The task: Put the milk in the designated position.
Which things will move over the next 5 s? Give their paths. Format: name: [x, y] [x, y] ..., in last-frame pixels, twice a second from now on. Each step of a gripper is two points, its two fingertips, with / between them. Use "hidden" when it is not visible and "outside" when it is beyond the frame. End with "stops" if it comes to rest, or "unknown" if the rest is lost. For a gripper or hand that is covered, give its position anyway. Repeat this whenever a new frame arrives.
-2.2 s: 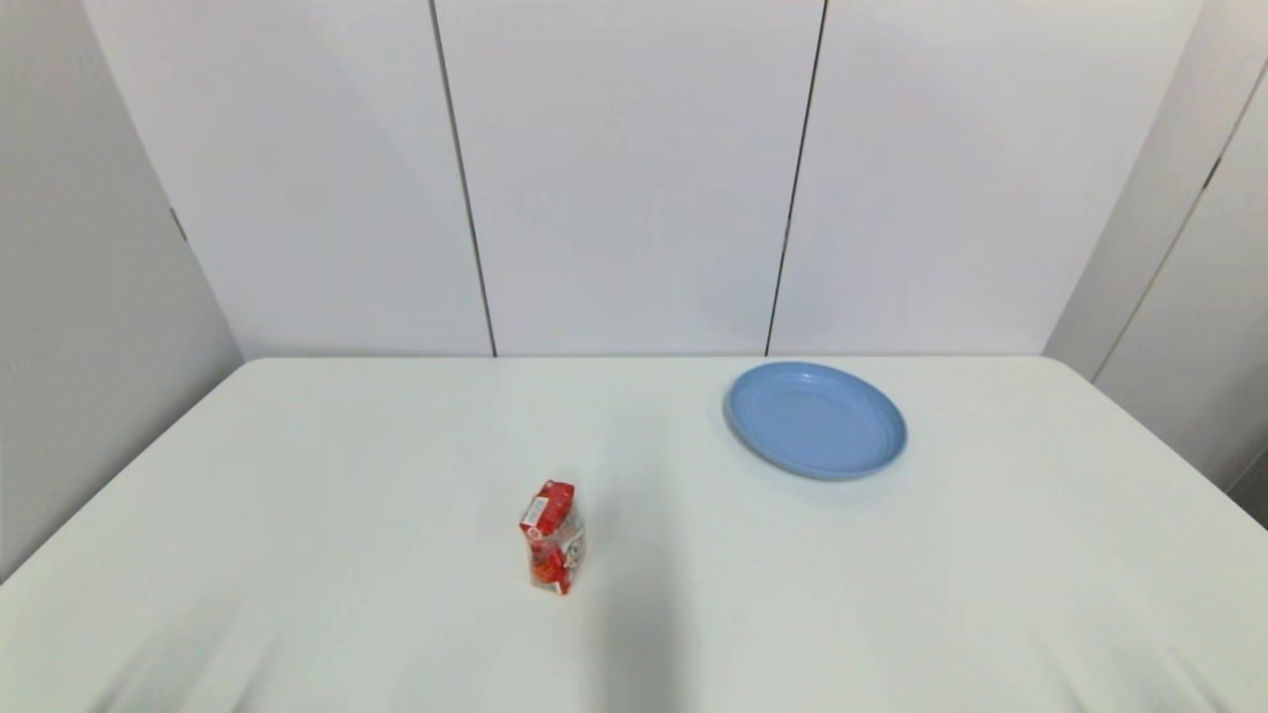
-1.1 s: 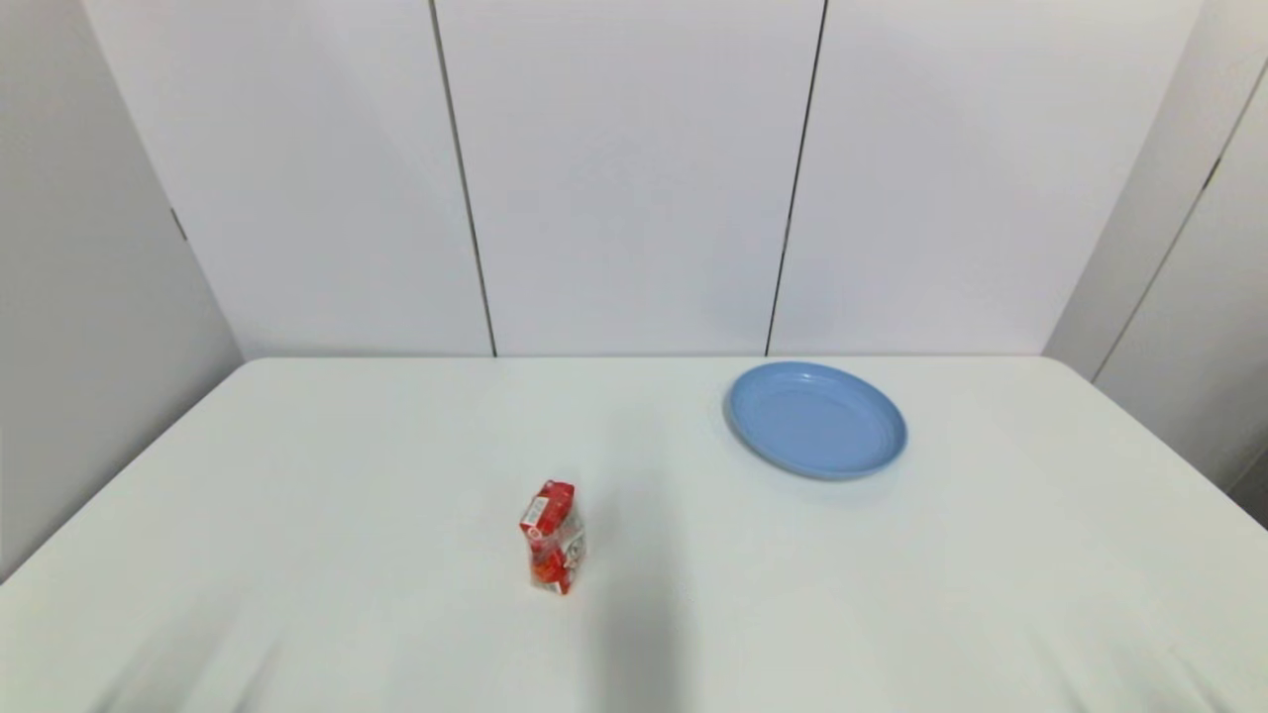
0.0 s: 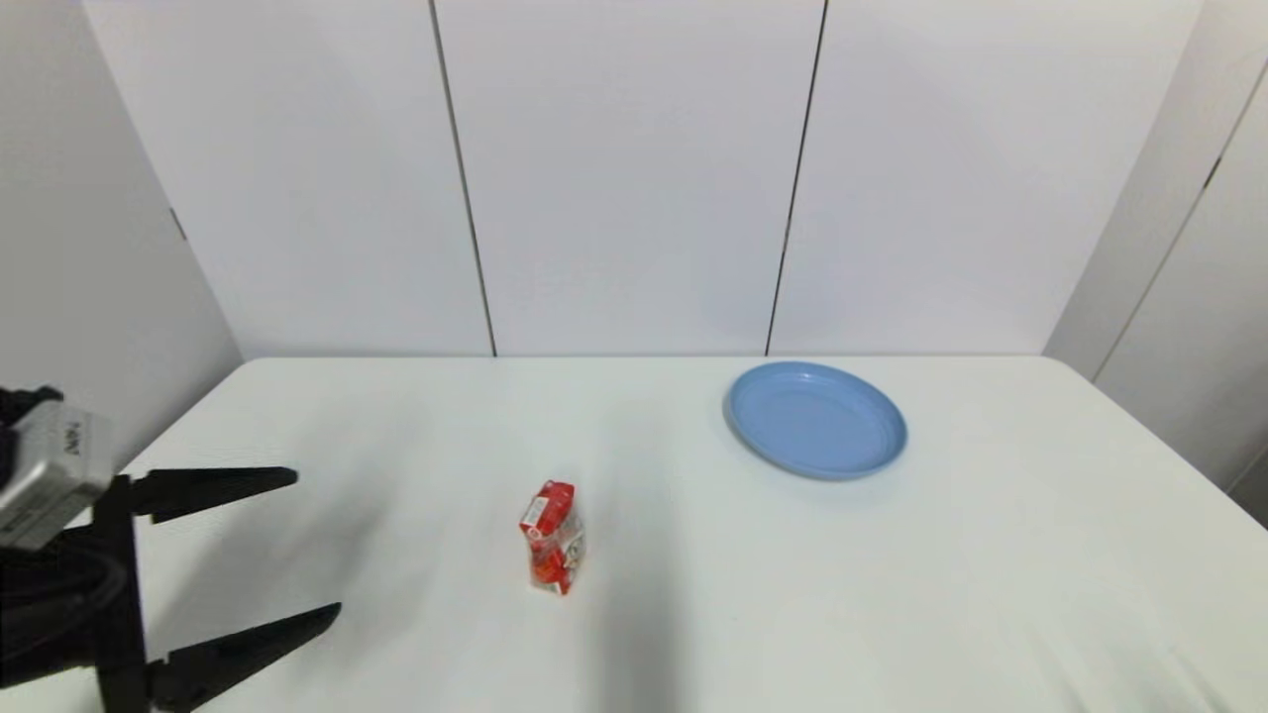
red milk carton: [553, 537] [553, 537] [553, 537] [553, 537] [553, 537] [552, 536] [544, 536] [536, 513] [569, 436] [635, 378] [657, 368]
robot's left gripper: [295, 476]/[340, 601] [460, 469]/[463, 584] [519, 489]/[521, 585] [553, 488]/[557, 574] [564, 485]/[569, 569] [581, 501]/[585, 549] [576, 532]/[577, 550] [564, 499]/[567, 516] [587, 408]/[597, 420] [641, 358]/[657, 365] [659, 343]/[675, 347]

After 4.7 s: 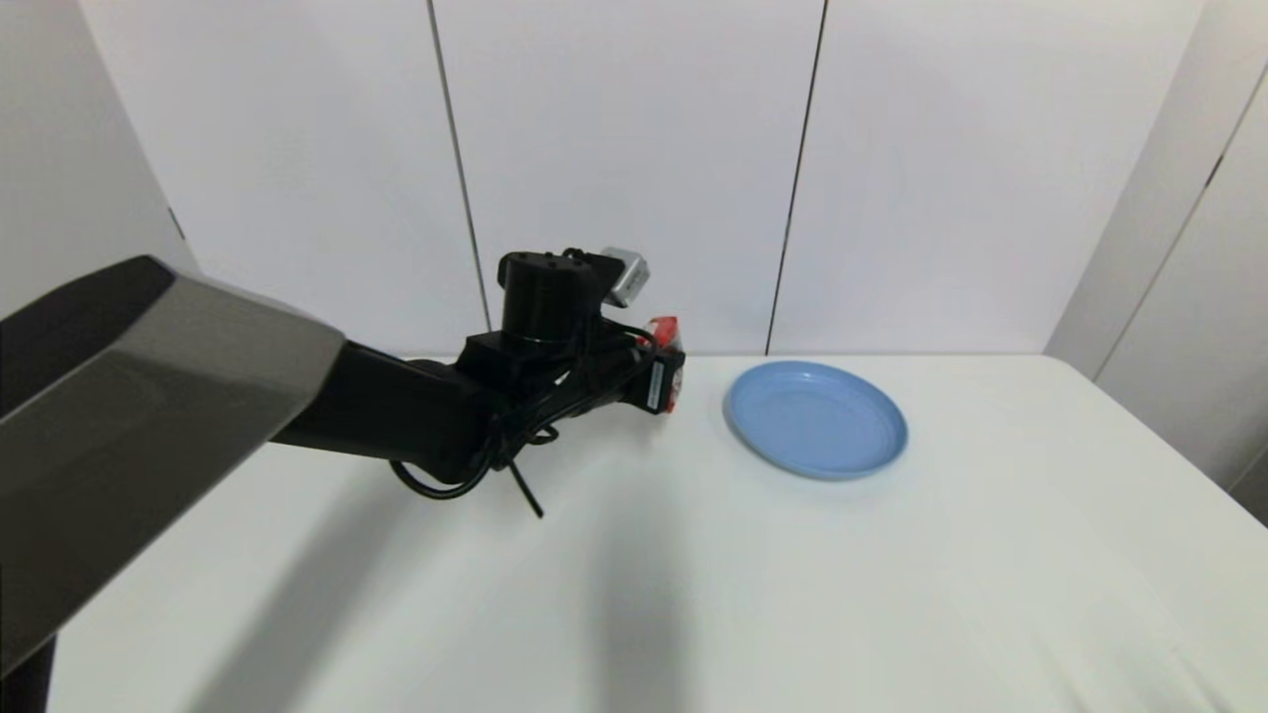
robot's left gripper: [666, 346]/[682, 351] [660, 354]/[676, 357] [672, 376]/[691, 379] [656, 377]/[708, 388] [641, 356]/[708, 369] [601, 318]/[686, 340] [483, 375]/[588, 423] [259, 437]/[371, 501] [16, 535]/[172, 574] [21, 684]/outside outside

